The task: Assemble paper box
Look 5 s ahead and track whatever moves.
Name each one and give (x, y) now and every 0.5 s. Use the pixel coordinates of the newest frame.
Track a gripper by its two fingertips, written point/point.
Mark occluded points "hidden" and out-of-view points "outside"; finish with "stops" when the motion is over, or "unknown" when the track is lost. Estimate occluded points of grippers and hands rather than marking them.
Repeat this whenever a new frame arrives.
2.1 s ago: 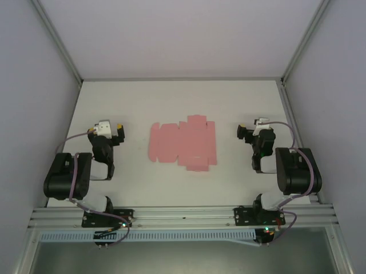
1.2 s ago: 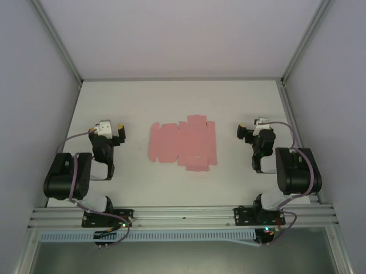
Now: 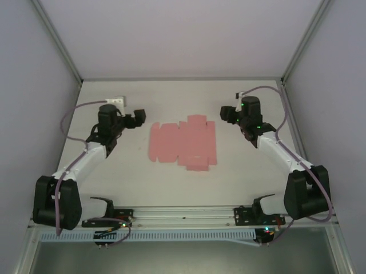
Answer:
pink paper box: (185, 143) (185, 143) (184, 142) (184, 142) (183, 137) (178, 109) (180, 104) (179, 102) (178, 102) (178, 104) (178, 117)
robot's left gripper: (122, 111)/(141, 109) (140, 134)/(156, 131) (145, 137)/(159, 135) (156, 138)/(165, 136) (162, 131)/(162, 131) (157, 111)/(157, 111) (154, 108)/(154, 108) (151, 108)/(151, 109) (151, 108)/(151, 109) (150, 109)/(151, 109) (127, 134)/(144, 130)
robot's right gripper: (224, 108)/(235, 109) (211, 137)/(212, 137) (210, 137)/(211, 137) (210, 137)/(210, 137) (208, 134)/(214, 136) (213, 116)/(223, 116) (213, 113)/(216, 111) (213, 111)/(214, 109) (212, 110)/(213, 108) (210, 108)/(211, 107) (200, 138)/(200, 138)

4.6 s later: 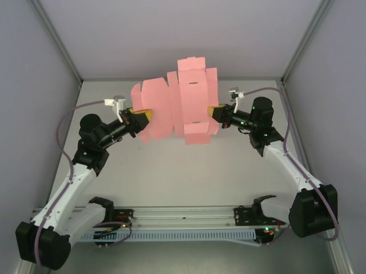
pink paper box: (178, 104) (178, 120) (179, 136) (179, 152) (179, 150) (179, 148) (179, 145) (179, 141) (179, 140) stops
robot's left gripper: (147, 108)/(151, 111) (126, 135)/(144, 131) (136, 125)/(154, 126) (151, 121)/(162, 123) (168, 128)/(169, 129) (172, 127)/(173, 127) (142, 124)/(154, 123) (154, 128)/(160, 128) (159, 127)/(159, 127) stops
robot's right gripper: (209, 109)/(209, 109) (199, 141)/(200, 141) (189, 136)/(189, 136) (189, 132)/(189, 131) (189, 132)/(189, 131) (192, 132)/(192, 132) (198, 127)/(199, 127) (196, 128)/(196, 128) (197, 127)/(199, 124) (196, 125)/(196, 125) (203, 121)/(210, 113)

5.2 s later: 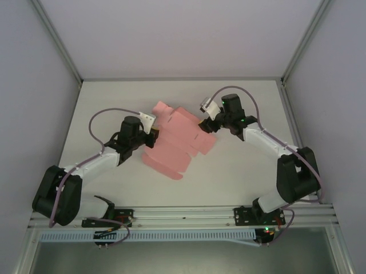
pink paper box: (177, 139) (177, 140) (177, 145) (180, 148) (181, 147) stops
robot's left gripper: (158, 129)/(158, 129) (158, 129)/(158, 129) (164, 132)/(164, 132) (169, 136)/(174, 138) (128, 126)/(148, 125) (122, 117)/(139, 112) (138, 116)/(152, 116) (155, 131)/(163, 133) (162, 132)/(169, 135) (165, 134)/(169, 136) (166, 131)/(166, 131)
robot's right gripper: (199, 122)/(207, 113) (197, 125)/(198, 124) (191, 128)/(191, 128) (196, 130)/(196, 130) (193, 126)/(193, 126) (189, 126)/(189, 126) (190, 125)/(190, 124) (190, 125)/(190, 125) (191, 125)/(191, 125) (190, 127)/(190, 127) (190, 128)/(190, 128)

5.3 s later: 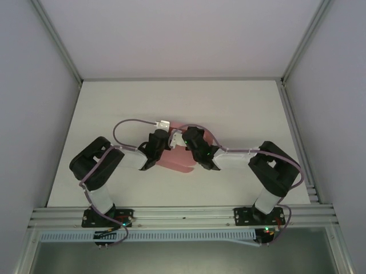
pink paper box: (183, 146) (184, 144) (179, 149) (178, 150) (177, 149) (175, 146) (174, 142) stops
robot's left gripper: (164, 130)/(164, 130) (162, 129)/(165, 129) (154, 131)/(164, 133) (155, 128)/(167, 130) (162, 133)/(162, 133) (158, 131)/(158, 131) (155, 127)/(155, 127) (157, 129)/(157, 129) (156, 129)/(156, 129) stops
robot's right gripper: (189, 129)/(189, 129) (189, 129)/(189, 129) (188, 130)/(188, 130) (189, 131)/(189, 131) (188, 131)/(188, 130) (184, 125)/(200, 109) (200, 122)/(221, 114) (189, 119)/(209, 115) (193, 121)/(213, 122) (208, 136)/(229, 139) (203, 139)/(222, 140)

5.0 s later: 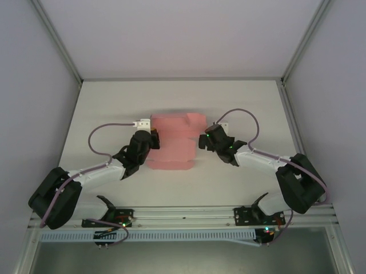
robot's right gripper: (203, 139)/(222, 140) (194, 133)/(214, 131) (194, 130)/(214, 124) (193, 126)/(212, 117) (190, 133)/(209, 126) (196, 124)/(217, 121) (190, 140)/(202, 138) (192, 140)/(192, 140) (189, 138)/(190, 138) (212, 130)/(230, 131) (205, 124)/(219, 121)

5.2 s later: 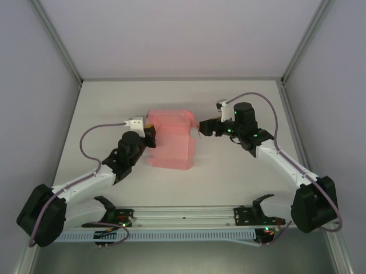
pink paper box: (171, 138) (169, 139) (168, 140) (168, 140) (169, 138) (174, 134) (179, 130) (174, 132) (169, 136) (167, 148) (166, 158)
robot's left gripper: (152, 124)/(152, 124) (152, 125)/(152, 125) (150, 126)/(150, 126) (150, 126)/(150, 126) (150, 127)/(150, 127) (154, 123)/(154, 123) (159, 119)/(159, 119) (154, 120)/(154, 120) (152, 118)/(152, 118) (165, 129)/(165, 129) (171, 139)/(171, 139)
robot's right gripper: (198, 124)/(209, 120) (185, 128)/(191, 123) (188, 128)/(194, 124) (186, 127)/(192, 122) (179, 130)/(186, 123) (188, 116)/(189, 115) (197, 111)/(199, 111) (185, 113)/(197, 111) (187, 113)/(207, 109) (216, 122)/(236, 124) (221, 128)/(241, 131)

